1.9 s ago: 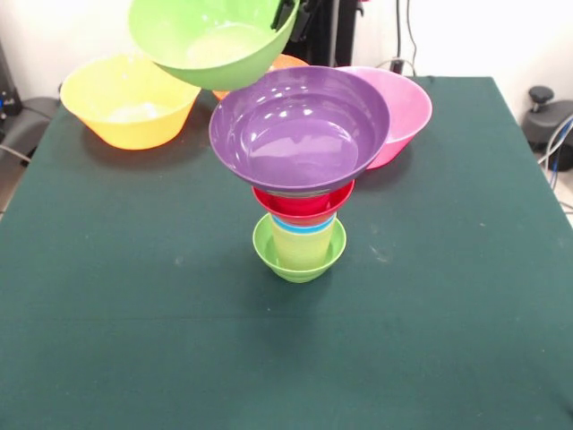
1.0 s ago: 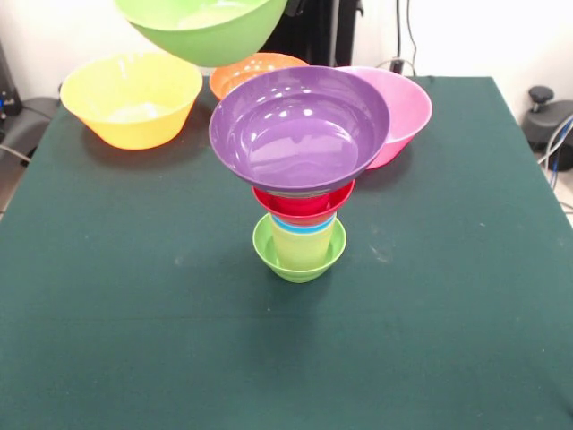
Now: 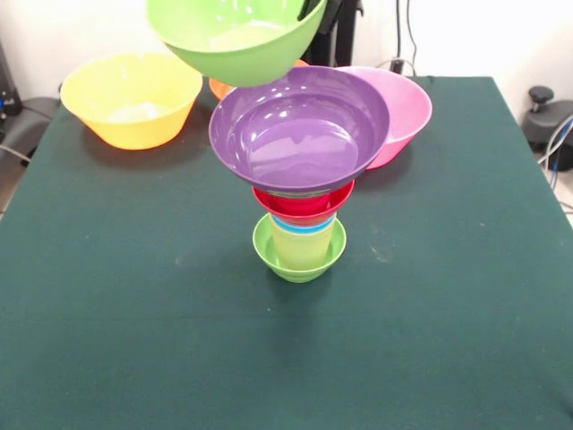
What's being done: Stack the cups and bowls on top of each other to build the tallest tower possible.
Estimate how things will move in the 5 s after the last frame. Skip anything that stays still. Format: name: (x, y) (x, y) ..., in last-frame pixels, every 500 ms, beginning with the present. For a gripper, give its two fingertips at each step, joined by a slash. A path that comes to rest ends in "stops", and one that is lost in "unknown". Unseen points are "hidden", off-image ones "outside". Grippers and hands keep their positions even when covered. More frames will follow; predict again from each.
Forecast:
large green bowl: (236, 18) (251, 19) (261, 37) (273, 56) (286, 68) (285, 73) (272, 81) (263, 80) (271, 74) (271, 72) (267, 75)
gripper: (320, 28)/(320, 28) (333, 28)/(333, 28) (336, 38)/(336, 38) (349, 70)/(349, 70) (365, 80)/(365, 80) (363, 86)/(363, 86) (352, 94)/(352, 94) (344, 94)/(344, 94) (349, 89)/(349, 89) (349, 88)/(349, 88) (341, 93)/(341, 93)

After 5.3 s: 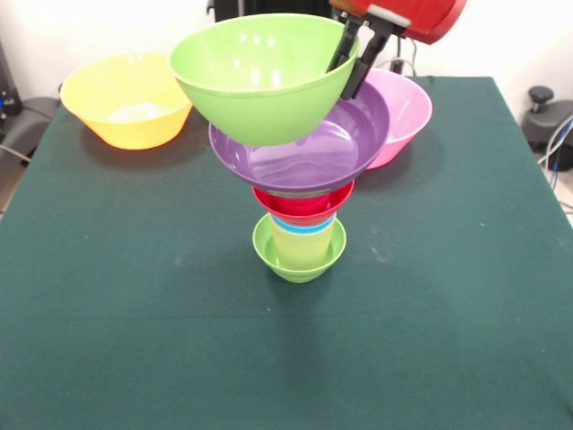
large green bowl: (264, 77) (262, 82) (259, 93) (266, 100) (275, 97) (279, 95) (279, 97) (279, 103) (275, 102) (283, 104) (296, 108)
gripper: (343, 94)/(343, 94) (336, 101)/(336, 101) (330, 112)/(330, 112) (335, 118)/(335, 118) (345, 115)/(345, 115) (347, 113)/(347, 113) (348, 113)/(348, 113) (350, 120)/(350, 120) (345, 120)/(345, 120) (351, 121)/(351, 121) (366, 125)/(366, 125)

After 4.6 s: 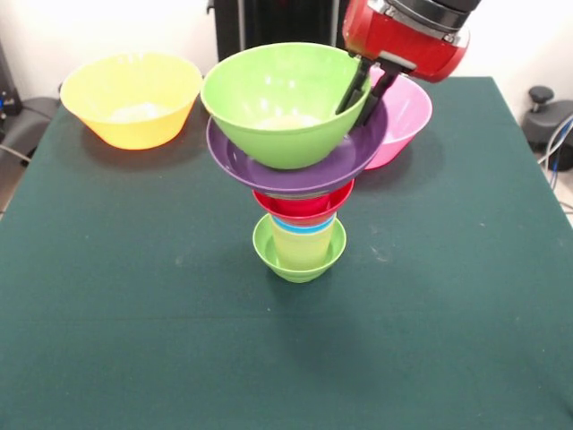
large green bowl: (286, 104) (299, 108) (293, 107) (295, 116) (299, 123) stops
purple bowl: (297, 132) (302, 133) (301, 133) (307, 140) (311, 147) stops
gripper: (355, 121)/(355, 121) (366, 125)/(366, 125) (360, 124)/(360, 124) (354, 123)/(350, 122) (365, 127)/(329, 113) (371, 127)/(334, 112) (369, 126)/(333, 112) (367, 128)/(330, 113) (368, 127)/(331, 113) (376, 126)/(339, 112) (382, 123)/(344, 109)

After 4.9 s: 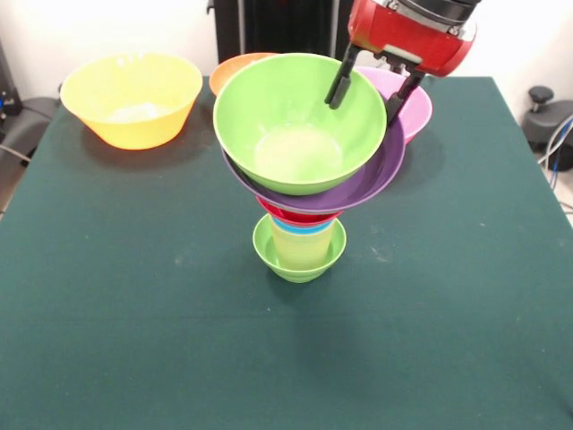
gripper: (381, 124)/(343, 110) (384, 118)/(345, 103) (387, 108)/(347, 93) (391, 97)/(350, 81) (402, 84)/(359, 68) (412, 74)/(368, 57) (437, 72)/(393, 56) (479, 62)/(436, 48) (495, 67)/(455, 54) (490, 89)/(453, 77) (491, 99)/(457, 88)

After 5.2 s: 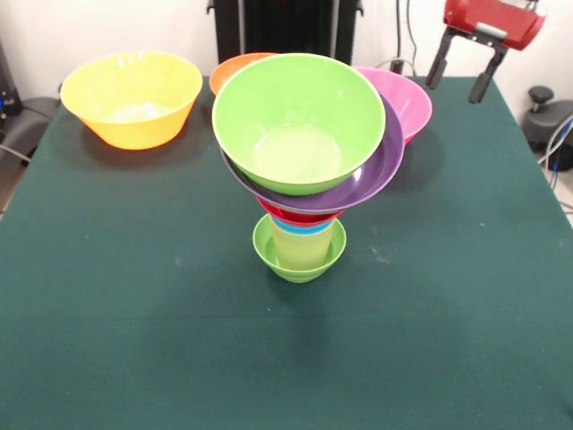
gripper: (476, 99)/(444, 88) (435, 104)/(406, 93) (420, 118)/(392, 107) (421, 129)/(393, 119) (429, 128)/(401, 117) (447, 125)/(419, 114) (448, 126)/(421, 116) (433, 132)/(407, 122) (426, 133)/(400, 123) (430, 133)/(404, 122) (433, 133)/(411, 124)

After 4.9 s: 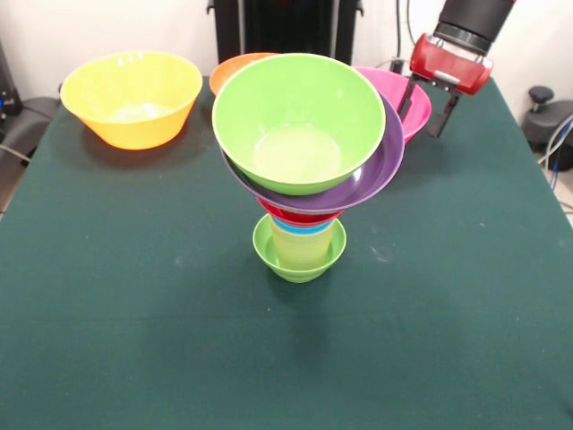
pink bowl: (365, 116) (358, 121) (356, 121) (352, 123) stops
gripper: (433, 134)/(407, 123) (423, 128)/(423, 128) (422, 128)/(422, 128) (417, 129)/(417, 129) (415, 130)/(415, 130) (416, 131)/(416, 131) (415, 131)/(415, 131) (415, 131)/(415, 131) (421, 134)/(409, 129) (421, 137)/(395, 125) (409, 136)/(383, 123)

